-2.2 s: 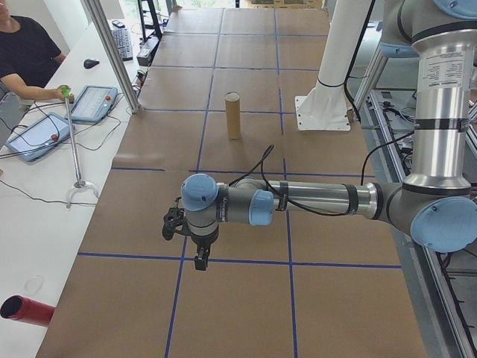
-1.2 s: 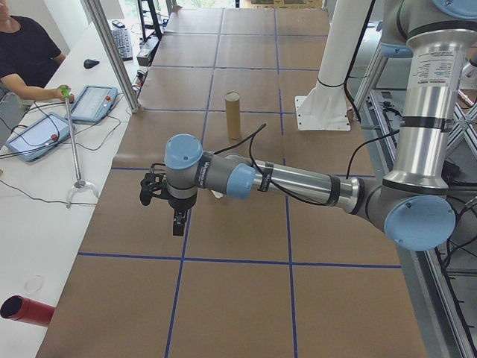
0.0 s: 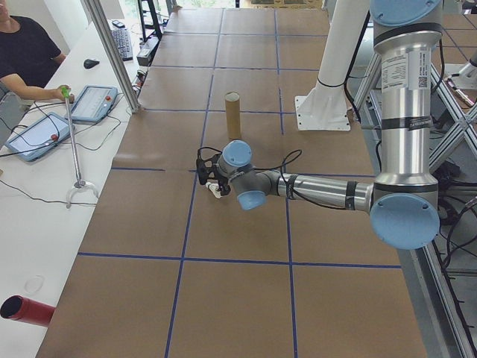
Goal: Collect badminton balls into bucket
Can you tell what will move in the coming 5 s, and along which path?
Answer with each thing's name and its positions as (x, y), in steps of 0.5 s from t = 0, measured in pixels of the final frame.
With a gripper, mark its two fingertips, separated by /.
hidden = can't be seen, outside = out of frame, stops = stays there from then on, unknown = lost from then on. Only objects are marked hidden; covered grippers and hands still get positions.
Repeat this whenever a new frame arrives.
white shuttlecock: (215, 189) (215, 189) (215, 189) (215, 189) (215, 189) (216, 177) (219, 154) (222, 132) (226, 109) (232, 85) (236, 76)
black two-finger gripper: (224, 194)/(221, 186) (225, 195)/(220, 187) (226, 196)/(219, 188) (223, 195)/(217, 188) (220, 193)/(215, 187) (220, 179)/(216, 174) (223, 157)/(219, 152) (225, 134)/(222, 130) (227, 110)/(227, 105) (230, 83)/(234, 80) (233, 73)/(238, 70)

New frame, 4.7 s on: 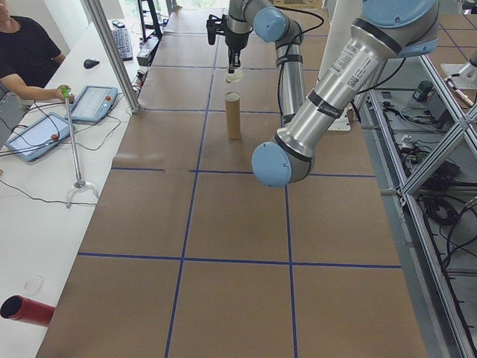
white shuttlecock: (234, 76) (237, 76) (239, 76) (236, 77) (234, 79) (234, 81) (235, 85) (233, 92) stops
black two-finger gripper: (231, 72)/(237, 69) (235, 73)/(239, 70) (238, 74)/(240, 71) (236, 76)/(237, 72) (234, 78)/(235, 74) (235, 81)/(236, 77) (236, 83)/(237, 79) (234, 85)/(238, 82) (223, 86)/(231, 81) (204, 85)/(214, 77) (192, 113)/(204, 101)

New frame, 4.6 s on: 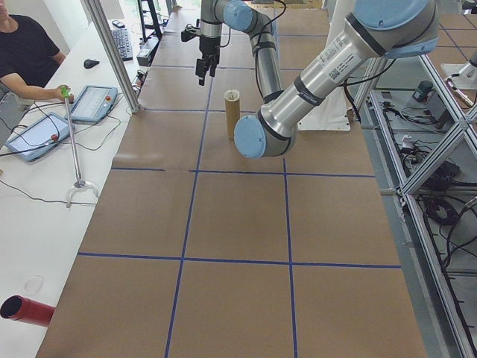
black two-finger gripper: (201, 85)/(212, 76) (190, 117)/(203, 104) (180, 149)/(194, 132) (175, 192)/(188, 179) (176, 246)/(185, 243) (187, 266)/(196, 262) (193, 270)/(201, 265) (197, 270)/(202, 265) (199, 270)/(202, 264) (197, 269)/(200, 262) (195, 268)/(198, 261)

